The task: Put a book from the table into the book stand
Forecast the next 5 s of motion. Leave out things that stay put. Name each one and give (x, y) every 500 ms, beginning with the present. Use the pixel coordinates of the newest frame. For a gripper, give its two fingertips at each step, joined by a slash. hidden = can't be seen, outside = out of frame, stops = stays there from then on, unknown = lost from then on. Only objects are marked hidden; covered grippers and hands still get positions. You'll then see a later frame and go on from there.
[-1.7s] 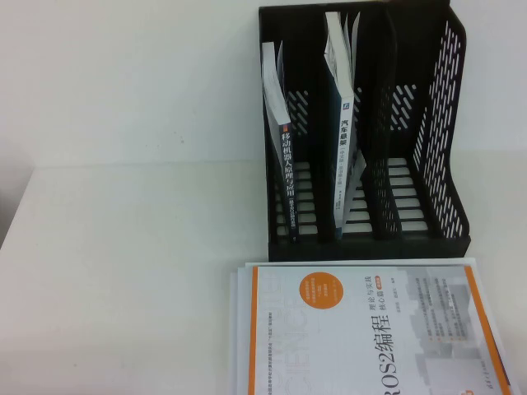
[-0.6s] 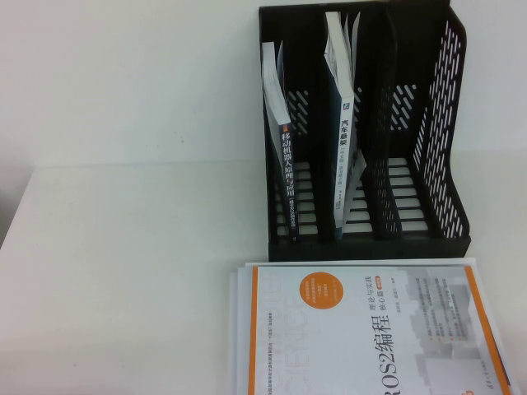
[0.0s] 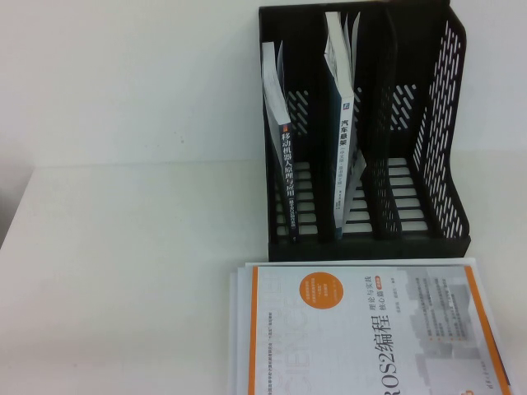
white and orange ROS2 book: (372, 347) (372, 347) (372, 347) (372, 347) (372, 347) (371, 347) (367, 346) (367, 346) (361, 346) (336, 342) (325, 341)
robot's left gripper: outside outside outside (69, 333)/(69, 333) (175, 312)/(175, 312) (181, 306)/(181, 306) (182, 306)/(182, 306) (182, 308)/(182, 308) (183, 314)/(186, 313) (169, 336)/(199, 313) (159, 344)/(184, 317)
robot's right gripper: outside outside outside outside outside (496, 347)/(496, 347) (486, 342)/(486, 342) (498, 331)/(498, 331) (486, 342)/(486, 342) (457, 332)/(457, 332) (452, 329)/(452, 329)

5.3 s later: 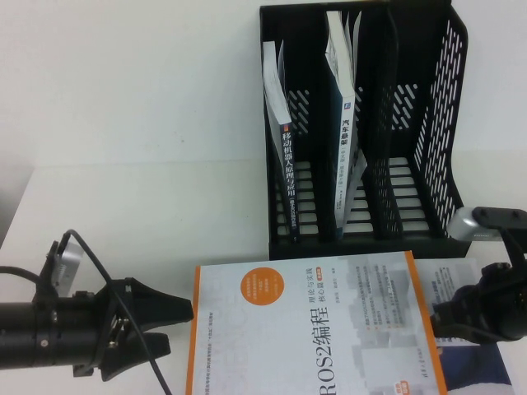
white and orange ROS2 book: (313, 341) (310, 340) (293, 341) (277, 341) (266, 336) (254, 330) (221, 295) (202, 152) (353, 83) (403, 68) (391, 85)
robot's left gripper: (171, 342)/(190, 311) (177, 346)/(194, 315) (192, 354)/(202, 321) (211, 361)/(221, 334) (216, 343)/(217, 337) (193, 329)/(195, 323) (168, 278)/(171, 273) (128, 134)/(132, 129) outside (352, 31)/(360, 25) (331, 49)/(339, 43)
robot's right gripper: (433, 326)/(433, 326) (430, 325)/(430, 325) (415, 333)/(415, 333) (399, 333)/(399, 333) (401, 333)/(401, 333) (411, 337)/(411, 337) (434, 321)/(434, 321) (488, 309)/(488, 309) outside outside outside

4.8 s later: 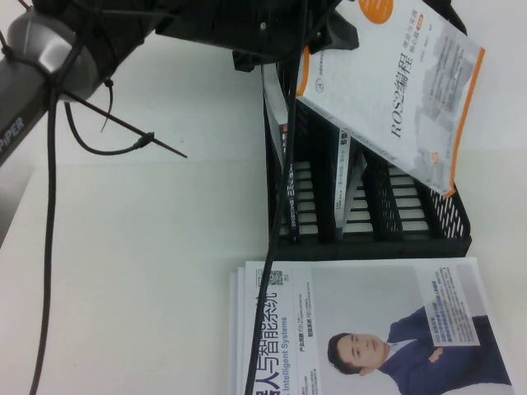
white and orange ROS2 book: (392, 81) (389, 91) (386, 101) (388, 106) (393, 105) (392, 106) (387, 110) (393, 124) (387, 123) (387, 119) (402, 124)
teal book with white spine: (342, 128) (341, 128) (340, 128) (342, 128) (345, 128) (344, 128) (340, 128) (349, 128) (346, 128) (350, 128) (353, 128)
robot's left gripper: (343, 41)/(350, 35) (325, 64)/(334, 60) (350, 53)/(360, 49) (353, 73)/(362, 70) (355, 72)/(364, 68) (355, 78)/(364, 75) (355, 90)/(364, 87) (384, 114)/(394, 113) (369, 84)/(380, 83) (372, 79)/(383, 78) (387, 83)/(398, 82)

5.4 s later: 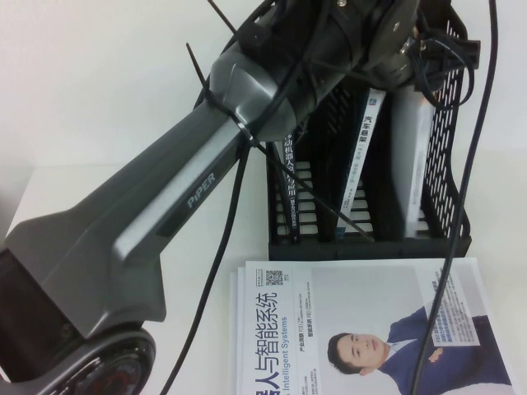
white and orange ROS2 book: (414, 128) (421, 130) (432, 131) (444, 132) (451, 132) stops
teal book with white spine: (356, 128) (377, 128) (377, 128) (378, 128) (373, 128) (355, 128) (341, 128) stops
robot's left gripper: (378, 77)/(418, 73) outside outside outside outside outside outside outside outside outside outside
robot's right gripper: outside outside outside (486, 201)/(486, 201) (422, 139)/(422, 139) (357, 138)/(357, 138) (401, 23)/(401, 23) (498, 178)/(498, 178) outside outside outside

